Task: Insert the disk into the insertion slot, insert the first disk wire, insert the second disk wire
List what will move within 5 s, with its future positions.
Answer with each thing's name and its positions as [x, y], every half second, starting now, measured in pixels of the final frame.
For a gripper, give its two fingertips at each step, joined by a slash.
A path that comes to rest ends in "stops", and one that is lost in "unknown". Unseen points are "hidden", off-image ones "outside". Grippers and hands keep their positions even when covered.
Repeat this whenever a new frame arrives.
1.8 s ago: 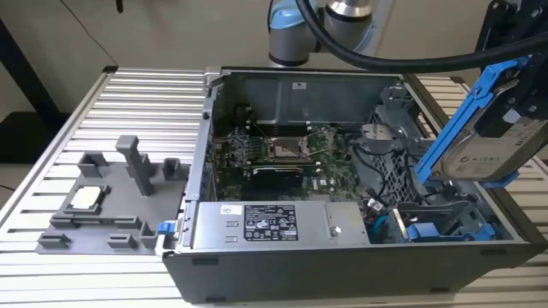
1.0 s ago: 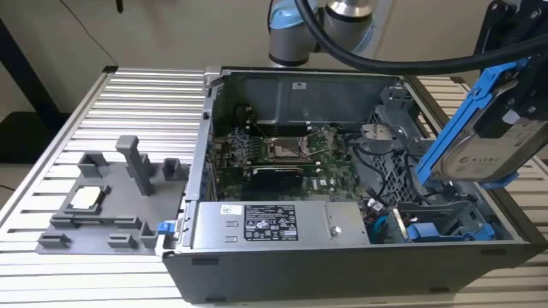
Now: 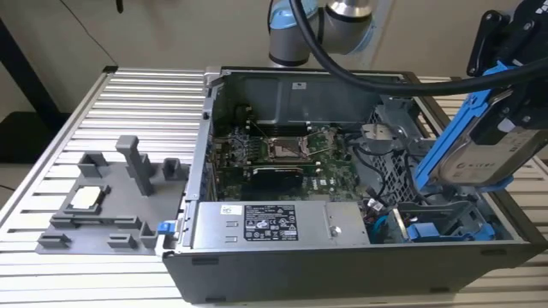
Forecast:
hard disk in blue caddy: [493, 135] [491, 139] [489, 144] [487, 148] [484, 152] [482, 157] [481, 161] [479, 165] [477, 169] [476, 173] [473, 177]
gripper: [469, 125]/[483, 140] [468, 129]/[481, 145] [466, 133]/[479, 148] [463, 137]/[476, 153] [460, 141]/[473, 156] [458, 145]/[470, 161] [456, 151]/[468, 167] [455, 156]/[466, 172] [454, 161]/[466, 177] [454, 163]/[465, 179] [452, 166]/[464, 182]

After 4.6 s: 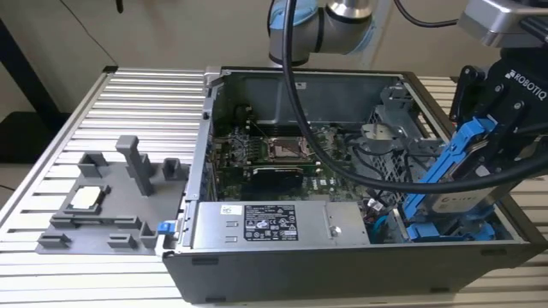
hard disk in blue caddy: [475, 174] [473, 177] [470, 181] [467, 185] [464, 188] [461, 191] [457, 194] [451, 203] [444, 212] [438, 221] [433, 227]
gripper: [454, 164]/[465, 180] [452, 167]/[463, 183] [450, 171]/[461, 187] [447, 174]/[458, 190] [444, 176]/[454, 192] [440, 177]/[449, 193] [436, 181]/[445, 196] [433, 185]/[442, 200] [433, 185]/[442, 201] [432, 185]/[442, 201] [430, 180]/[445, 205]

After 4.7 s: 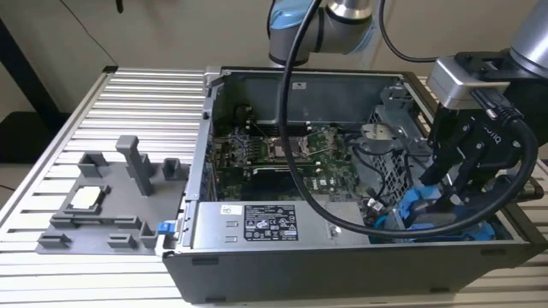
hard disk in blue caddy: [435, 225] [432, 228] [430, 230] [427, 233] stops
gripper: [431, 183]/[443, 203] [431, 179]/[446, 204] [438, 169]/[454, 194] [443, 168]/[459, 193] [448, 163]/[464, 188] [446, 157]/[462, 182] [443, 150]/[458, 175] [443, 148]/[459, 173] [446, 148]/[463, 173] [450, 149]/[467, 174] [451, 150]/[469, 175]

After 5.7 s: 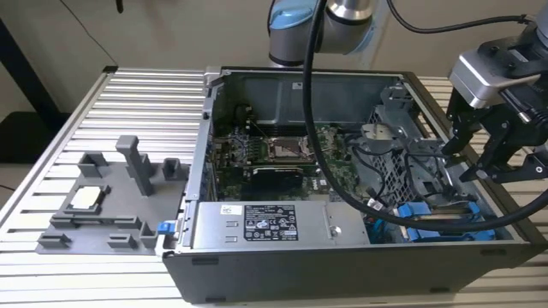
gripper: [451, 151]/[468, 175] [452, 153]/[467, 174] [456, 160]/[461, 167] [456, 160]/[461, 167] [456, 161]/[461, 167] [457, 164]/[461, 170] [458, 167]/[462, 173] [458, 169]/[462, 176] [460, 172]/[464, 178] [463, 175]/[467, 181] [463, 178]/[466, 184]

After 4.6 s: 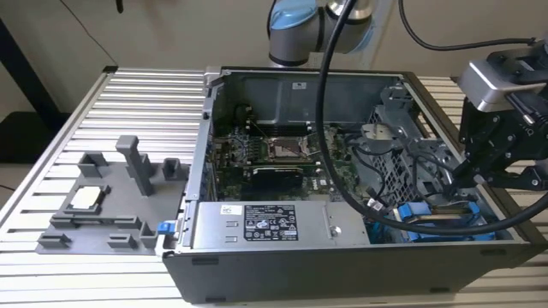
gripper: [462, 175]/[467, 181] [463, 179]/[467, 185] [463, 182]/[467, 188] [464, 184]/[468, 190] [464, 185]/[468, 191] [463, 186]/[467, 192] [462, 188]/[466, 194] [460, 190]/[464, 196] stops

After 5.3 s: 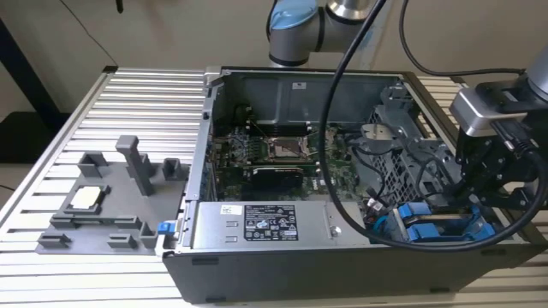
gripper: [460, 194]/[464, 200] [459, 195]/[463, 201] [461, 196]/[464, 202] [460, 197]/[464, 203] [459, 198]/[462, 204] [456, 201]/[460, 207] [455, 203]/[458, 209] [454, 203]/[458, 209] [456, 198]/[462, 208] [465, 188]/[471, 199] [471, 180]/[478, 191]

